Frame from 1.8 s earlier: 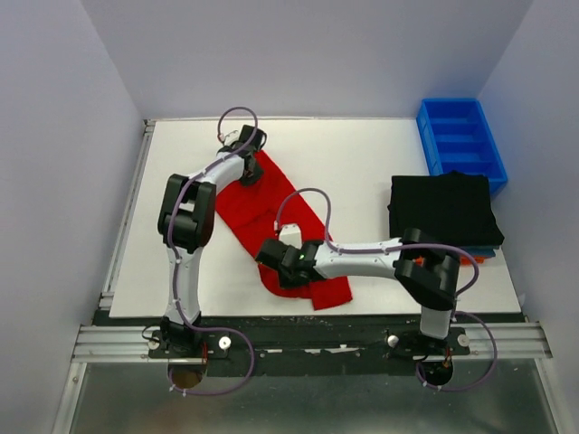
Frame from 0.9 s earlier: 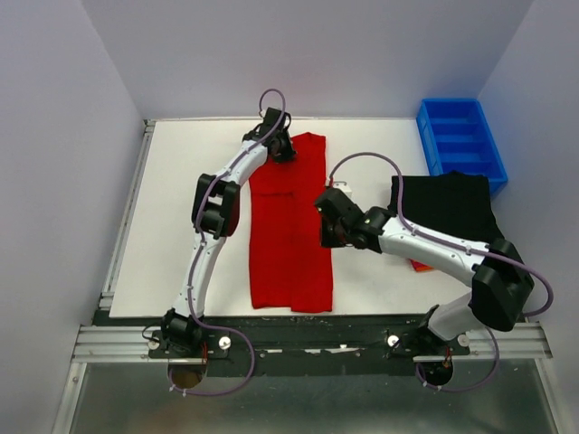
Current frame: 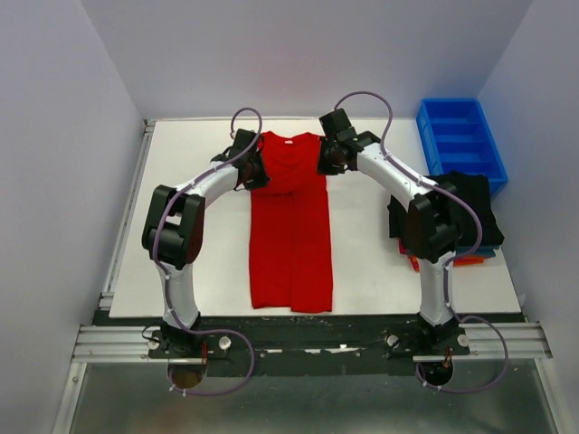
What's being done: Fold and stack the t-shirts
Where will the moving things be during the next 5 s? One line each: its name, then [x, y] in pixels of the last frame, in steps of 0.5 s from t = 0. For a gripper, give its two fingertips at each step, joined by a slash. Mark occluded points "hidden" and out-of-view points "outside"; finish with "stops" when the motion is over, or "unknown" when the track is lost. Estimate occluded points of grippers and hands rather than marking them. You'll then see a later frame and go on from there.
red t-shirt: [290, 223] [290, 223] [294, 211] [295, 208] [295, 208] [295, 208] [296, 209] [297, 210] [297, 210] [297, 205] [297, 196]
robot's left gripper: [267, 185]/[267, 185] [261, 186]/[261, 186] [267, 175]/[267, 175] [264, 179]/[266, 179] [251, 242]/[252, 242] [259, 276]/[259, 276] [261, 289]/[261, 289] [248, 287]/[261, 283] [253, 287]/[260, 285] [263, 285]/[263, 285] [267, 267]/[267, 267]
robot's right gripper: [319, 173]/[319, 173] [317, 177]/[317, 177] [328, 169]/[328, 169] [336, 182]/[336, 182] [327, 273]/[327, 273] [327, 288]/[327, 288] [345, 286]/[345, 286] [340, 286]/[344, 287] [335, 292]/[336, 292] [338, 293]/[338, 293] [341, 269]/[341, 269]

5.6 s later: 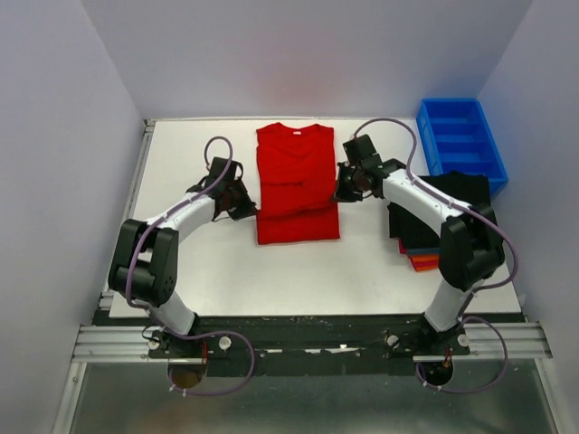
red t-shirt: [297, 184] [297, 181] [298, 178] [298, 178] [298, 178] [298, 179] [300, 181] [303, 188] [306, 201] [306, 198] [307, 191]
robot's left gripper: [259, 212]/[259, 212] [266, 190]/[266, 190] [257, 189]/[269, 181] [253, 210]/[262, 205] [256, 228]/[263, 225] [257, 229]/[263, 226] [263, 226]/[263, 226] [264, 230]/[264, 230] [262, 246]/[262, 246] [258, 185]/[258, 185] [267, 160]/[281, 153]
robot's right gripper: [333, 200]/[333, 200] [334, 188]/[334, 188] [323, 172]/[339, 177] [339, 210]/[352, 214] [337, 223]/[345, 225] [337, 226]/[340, 226] [336, 228]/[336, 228] [344, 236]/[344, 236] [359, 245]/[359, 245] [350, 185]/[350, 185] [343, 157]/[360, 164]

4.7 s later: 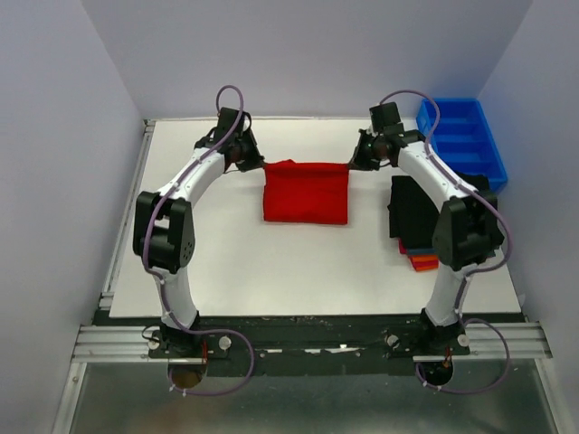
red t-shirt: [306, 193] [308, 190] [308, 190] [308, 190] [310, 192] [311, 194] [323, 176] [383, 185] [441, 211] [454, 218] [451, 209]
robot's left gripper: [264, 164]/[264, 164] [263, 162]/[279, 153] [263, 173]/[277, 166] [268, 171]/[280, 165] [277, 169]/[277, 169] [275, 174]/[275, 174] [281, 155]/[281, 155] [332, 170]/[332, 170] [402, 204]/[402, 204] [416, 201]/[416, 201] [412, 182]/[412, 182]
robot's right gripper: [350, 167]/[350, 167] [345, 157]/[363, 164] [345, 173]/[359, 179] [343, 171]/[351, 174] [344, 173]/[344, 173] [349, 170]/[349, 170] [366, 160]/[366, 160] [439, 156]/[439, 156] [515, 184]/[515, 184] [522, 193]/[522, 193] [508, 178]/[508, 178]

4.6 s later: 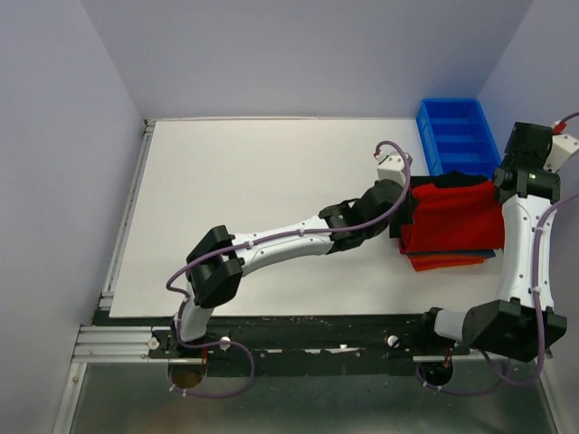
red t-shirt: [454, 218] [451, 205] [448, 209] stops
robot's left gripper: [415, 200]/[415, 200] [411, 181]/[411, 181] [387, 176]/[403, 176] [415, 190]/[415, 190] [422, 221]/[422, 221] [424, 219]/[424, 219] [449, 203]/[449, 203] [431, 231]/[431, 231] [400, 206]/[400, 206] [271, 188]/[299, 189] [250, 217]/[277, 217]
robot's right gripper: [520, 193]/[520, 193] [506, 176]/[506, 176] [484, 170]/[499, 180] [498, 196]/[498, 196] [496, 220]/[496, 220] [497, 233]/[497, 233] [492, 197]/[492, 197] [482, 198]/[482, 198] [461, 158]/[481, 176] [364, 176]/[388, 179] [343, 219]/[366, 217]

